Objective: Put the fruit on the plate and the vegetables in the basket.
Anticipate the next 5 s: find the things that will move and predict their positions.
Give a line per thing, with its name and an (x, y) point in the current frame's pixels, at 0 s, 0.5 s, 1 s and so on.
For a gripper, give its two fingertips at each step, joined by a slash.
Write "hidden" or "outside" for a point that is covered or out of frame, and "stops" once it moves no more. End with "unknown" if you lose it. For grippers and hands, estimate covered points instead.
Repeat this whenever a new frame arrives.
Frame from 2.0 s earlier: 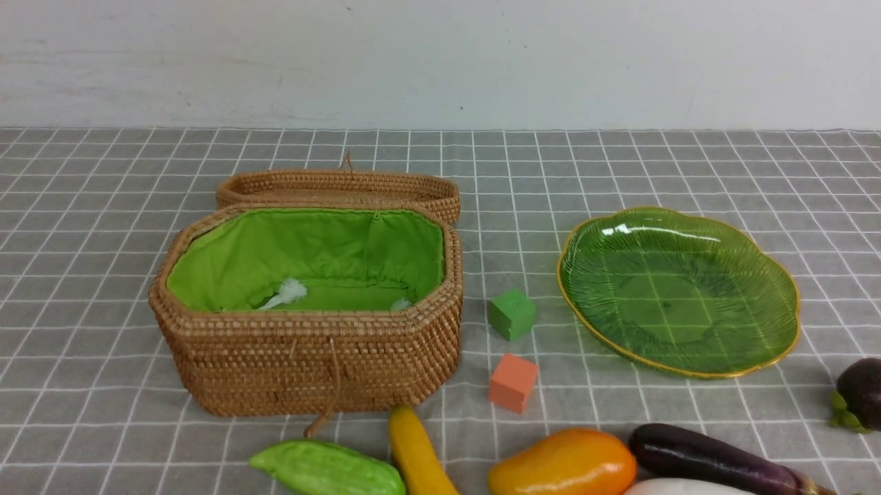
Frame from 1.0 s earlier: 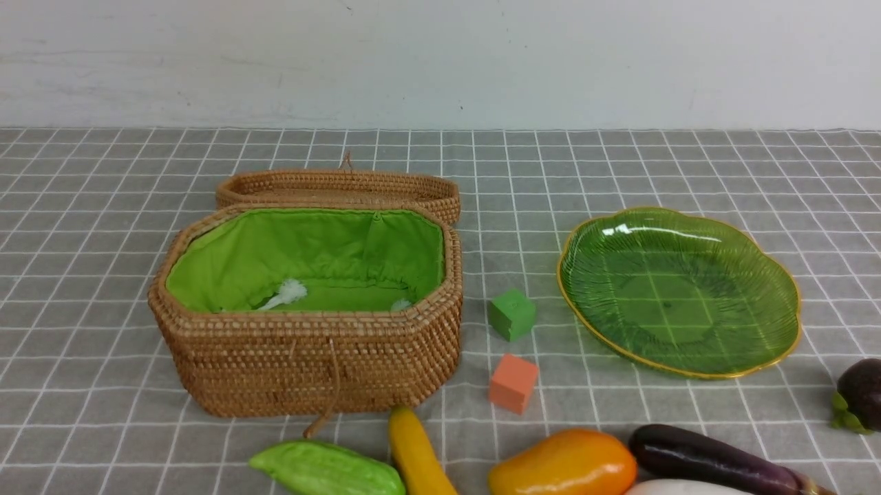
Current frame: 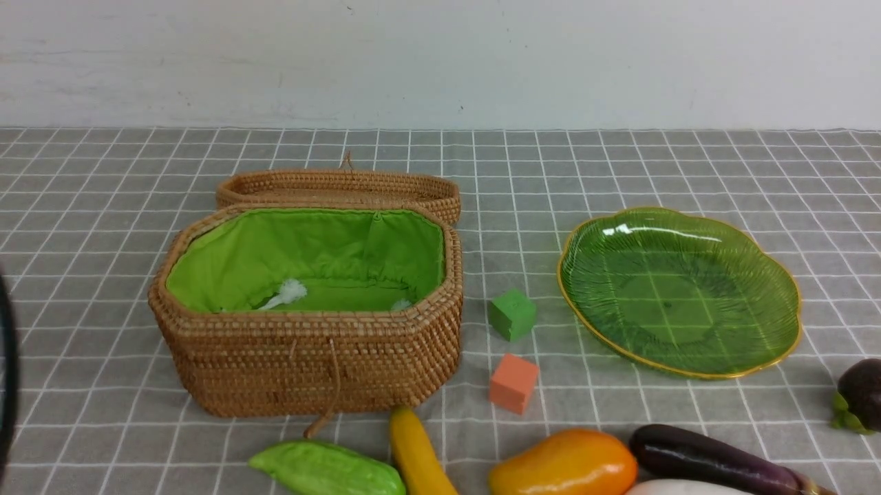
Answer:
brown potato: hidden hidden hidden (303, 492) (284, 303) (298, 236) (338, 291) (333, 295) hidden (332, 303) (329, 307)
green cucumber: (329, 470) (329, 470) (329, 470) (329, 470) (329, 470) (329, 470) (329, 470) (329, 470) (317, 484) (316, 424) (301, 333)
robot's left gripper: outside outside outside outside (235, 217)/(299, 261) (276, 218)/(338, 228) (230, 228)/(296, 252) (326, 428)/outside (352, 476)/outside (353, 325)/(358, 379) (293, 192)/(324, 224)

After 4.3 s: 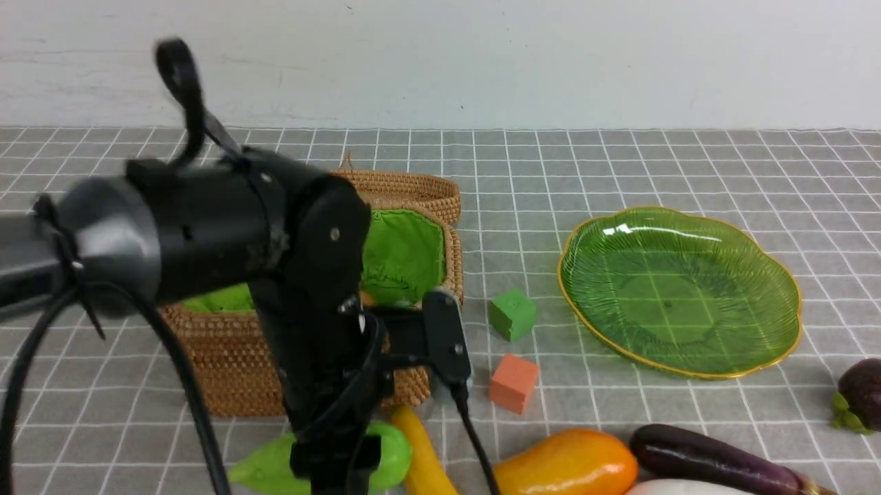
brown potato: (333, 301) (330, 305) (328, 309) (335, 305) (342, 302) (349, 296) (352, 284) stops
green cucumber: (322, 461) (307, 369) (292, 278) (291, 276) (291, 275) (291, 272) (294, 264) hidden hidden (295, 263) (295, 263)
yellow banana: (421, 461) (421, 461) (421, 461) (421, 461) (421, 461) (421, 462) (419, 467) (422, 460) (426, 450) (480, 310) (559, 226)
wicker basket with green lining: (308, 300) (308, 300) (308, 300) (308, 300) (308, 300) (309, 297) (312, 284) stops
robot's left gripper: (350, 444)/outside (288, 168)/(316, 208) (290, 222)/(339, 265) (239, 195)/(284, 231) (357, 437)/(412, 440) (398, 490)/(451, 480) (406, 491)/(454, 478) (397, 466)/(435, 461) (401, 450)/(443, 445) (455, 246)/(495, 247) (552, 150)/(583, 156)

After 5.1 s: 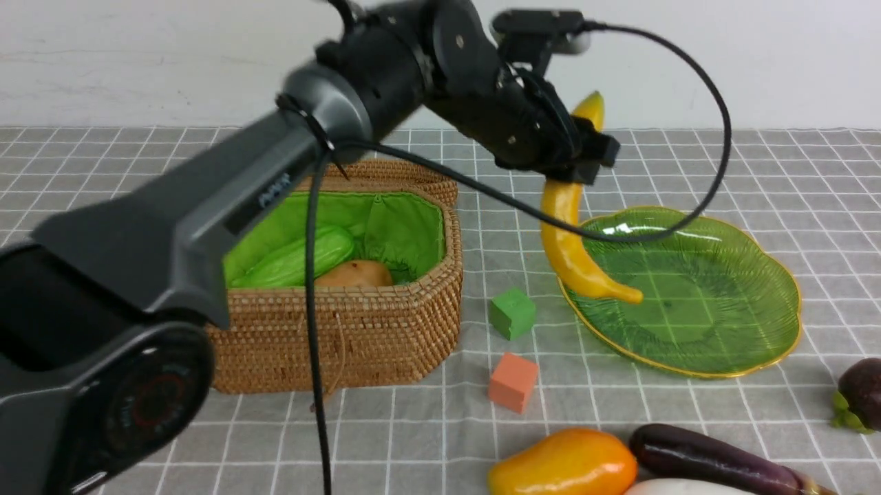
yellow banana: (575, 213) (619, 248) (633, 286) (645, 286) (655, 283) stops
robot's left gripper: (566, 165)/(596, 171) (612, 213)/(641, 217) (603, 223)/(647, 225) (522, 127)/(580, 134) (177, 298)/(233, 325) outside outside (57, 356)/(57, 356) outside outside outside

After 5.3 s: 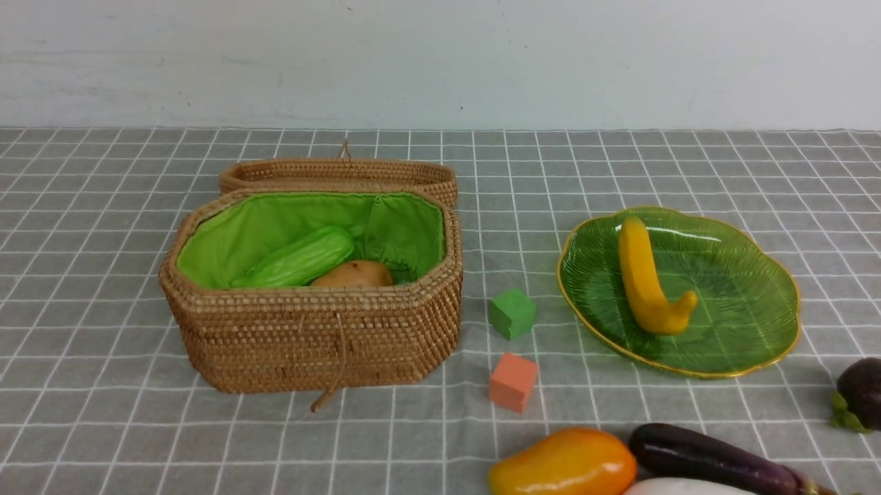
robot's right gripper: outside outside outside (764, 434)/(805, 423) outside/(725, 473) outside (660, 357)/(660, 357) (375, 112)/(377, 110) (332, 217)/(361, 167) (641, 404)/(653, 340) outside/(759, 480)

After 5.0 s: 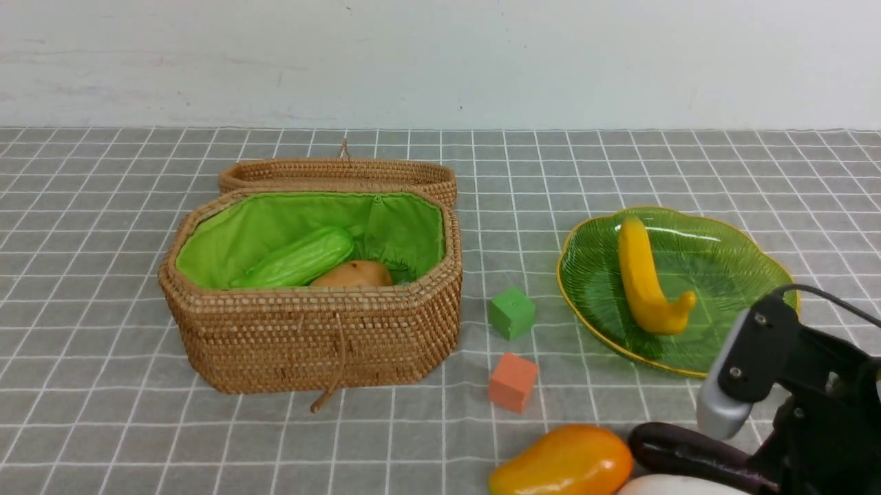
white radish: (686, 488) (686, 488) (679, 491) (672, 493) (672, 492) (671, 491) (662, 484) (599, 256) (381, 133) (326, 230) (332, 286)
robot's right gripper: outside/(758, 476) outside/(744, 476) outside outside outside outside/(722, 488) outside (628, 368)/(651, 312) (355, 120)/(399, 69) (313, 233)/(371, 188) (221, 277)/(261, 216)

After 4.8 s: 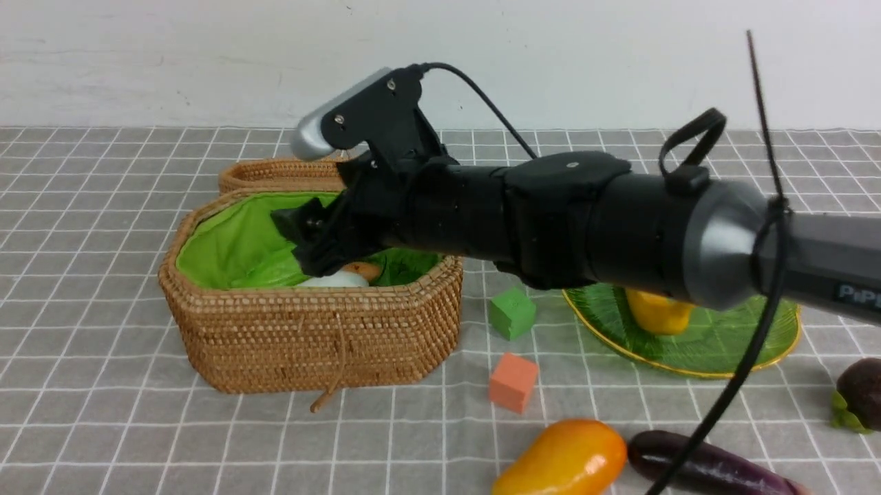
purple eggplant: (714, 466) (714, 466) (714, 466) (711, 465) (662, 356) (555, 260) (377, 226) (278, 223) (260, 231) stops
robot's right gripper: (276, 225)/(334, 179) (448, 413)/(464, 350) (752, 477)/(780, 421) outside/(757, 468) (726, 468)/(739, 439) (541, 237)/(552, 201) (335, 238)/(350, 204) (320, 261)/(360, 200) (362, 267)/(389, 218) (562, 424)/(597, 383) (538, 407)/(590, 427)

